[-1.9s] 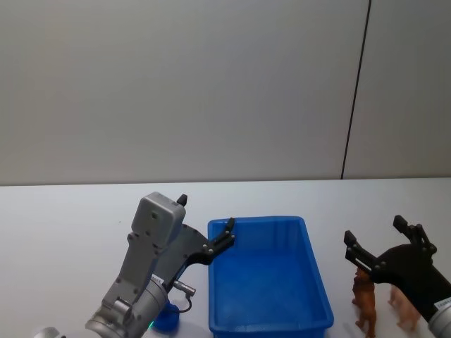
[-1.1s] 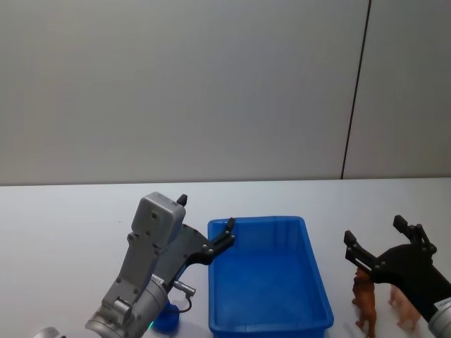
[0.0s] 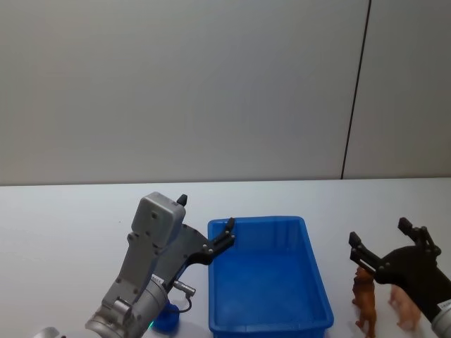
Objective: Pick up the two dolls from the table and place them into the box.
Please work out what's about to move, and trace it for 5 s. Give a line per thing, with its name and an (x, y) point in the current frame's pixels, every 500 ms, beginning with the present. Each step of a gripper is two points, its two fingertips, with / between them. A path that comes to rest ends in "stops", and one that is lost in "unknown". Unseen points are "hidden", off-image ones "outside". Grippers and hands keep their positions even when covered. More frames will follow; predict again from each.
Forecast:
pink toy pig: (405, 301) (405, 301) (405, 301) (405, 301) (406, 299) (400, 278) (366, 281) (326, 291) (286, 301) (278, 303) (278, 303)
right gripper: (352, 233)/(402, 219) (372, 247)/(422, 237) (385, 271)/(436, 263) (390, 292)/(433, 285) (397, 301)/(424, 296) (391, 283)/(415, 279) (357, 277)/(385, 268) (317, 275)/(349, 262) (276, 273)/(313, 255) (285, 266)/(328, 247) (329, 263)/(377, 250)

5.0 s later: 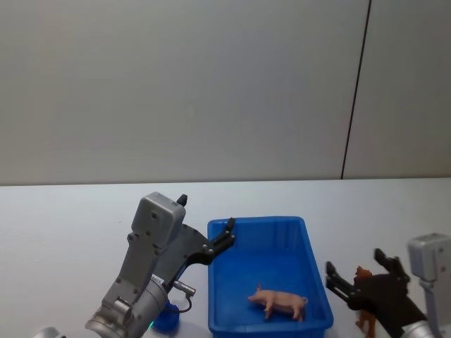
pink toy pig: (278, 303) (278, 303) (278, 303) (278, 303) (278, 303) (278, 303) (277, 304) (271, 311) stops
brown toy lion: (365, 300) (365, 300) (365, 300) (361, 297) (356, 274) (333, 249) (289, 268) (260, 274) (254, 275) stops
left gripper: (185, 196)/(233, 219) (185, 196)/(233, 219) (185, 196)/(233, 219) (185, 196)/(233, 219) (185, 196)/(233, 219) (185, 196)/(233, 219) (185, 196)/(233, 219) (185, 196)/(233, 219) (185, 196)/(233, 219) (174, 201)/(224, 223) (157, 222)/(205, 241)
right gripper: (329, 263)/(377, 250) (356, 279)/(406, 270) (351, 296)/(390, 289) (350, 306)/(375, 301) (351, 286)/(370, 282) (328, 263)/(347, 258) (294, 255)/(320, 241) (296, 253)/(337, 236) (321, 250)/(369, 238) (336, 250)/(385, 240) (340, 250)/(390, 241)

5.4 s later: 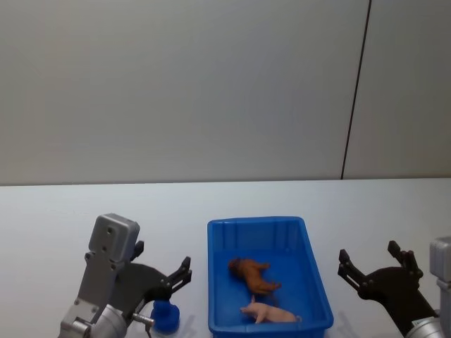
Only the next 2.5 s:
blue toy duck: (165, 315) (165, 315) (166, 315) (167, 313) (179, 285) (203, 252)
left gripper: (142, 242)/(188, 258) (147, 260)/(184, 273) (152, 279)/(179, 288) (158, 293)/(175, 298) (171, 266)/(186, 272) (201, 233)/(212, 241)

